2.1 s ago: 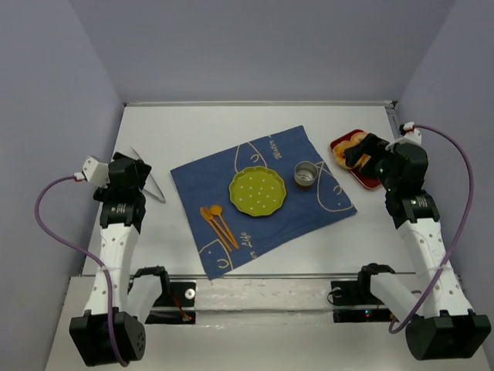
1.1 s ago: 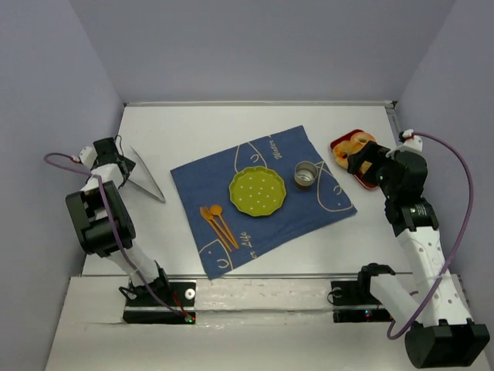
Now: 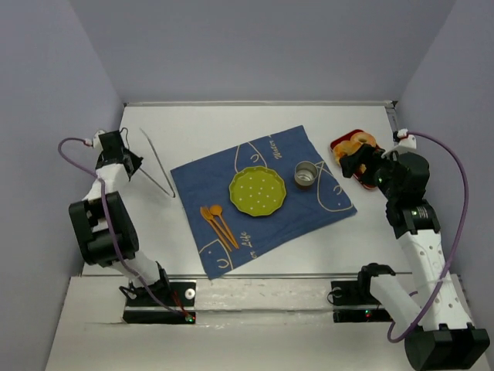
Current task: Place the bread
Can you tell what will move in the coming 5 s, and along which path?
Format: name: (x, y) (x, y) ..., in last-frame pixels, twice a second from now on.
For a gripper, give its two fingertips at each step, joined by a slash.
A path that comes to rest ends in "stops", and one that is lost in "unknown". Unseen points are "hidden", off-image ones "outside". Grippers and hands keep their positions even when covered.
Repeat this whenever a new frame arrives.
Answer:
metal tongs: (151, 165) (211, 129) (266, 134) (281, 132) (284, 132) (284, 131) (282, 131) (283, 133) (310, 136) (349, 161) (372, 172)
robot's left gripper: (137, 163)/(137, 163) (201, 114)/(201, 114) (268, 122)/(268, 122) (282, 117)/(282, 117) (287, 119)/(287, 119) (288, 116)/(288, 116) (284, 110)/(291, 121) (230, 105)/(248, 110) (170, 128)/(193, 118) (166, 149)/(189, 137) (166, 151)/(190, 140)
robot's right gripper: (340, 158)/(363, 162) (323, 162)/(342, 161) (311, 177)/(320, 165) (291, 190)/(291, 171) (274, 176)/(272, 154) (271, 163)/(266, 142) (267, 150)/(265, 144) (273, 150)/(273, 144) (301, 144)/(309, 142) (337, 168)/(346, 171) (358, 176)/(369, 183)

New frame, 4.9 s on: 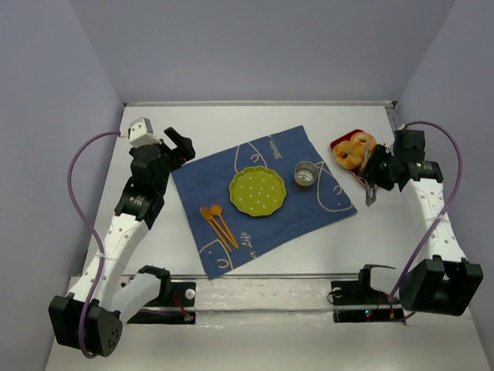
metal tongs: (370, 172) (379, 174) (378, 171) (376, 173) (355, 168) (321, 155) (281, 185) (281, 196) (282, 191) (302, 186) (362, 194)
bread slice: hidden (377, 161) (377, 161) (377, 160) (349, 147) (304, 127) (257, 166) (262, 179) (264, 183) stops
robot's left gripper: (166, 151)/(189, 139) (167, 151)/(190, 140) (168, 149)/(191, 139) (168, 150)/(192, 140) (169, 150)/(192, 140) (170, 151)/(192, 141) (164, 164)/(186, 151) stops
robot's right gripper: (357, 175)/(369, 181) (363, 179)/(374, 186) (360, 172)/(370, 180) (358, 176)/(367, 183) (367, 174)/(371, 177) (321, 155)/(325, 156) (272, 199)/(275, 198) (273, 209)/(282, 207) (273, 203)/(284, 199) (279, 190)/(289, 187) (336, 184)/(349, 188)

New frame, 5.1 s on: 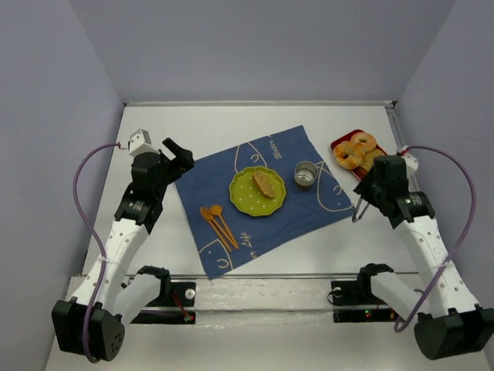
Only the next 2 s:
metal tongs: (370, 195) (394, 217) (393, 221) stops
robot's left gripper: (169, 165)/(190, 152) (174, 163)/(195, 151) (164, 159)/(185, 146) (162, 161)/(183, 148) (155, 163)/(177, 148)
robot's right gripper: (361, 187)/(372, 195) (387, 220)/(395, 234) (379, 217)/(390, 238) (398, 185)/(415, 209) (400, 168)/(419, 189)

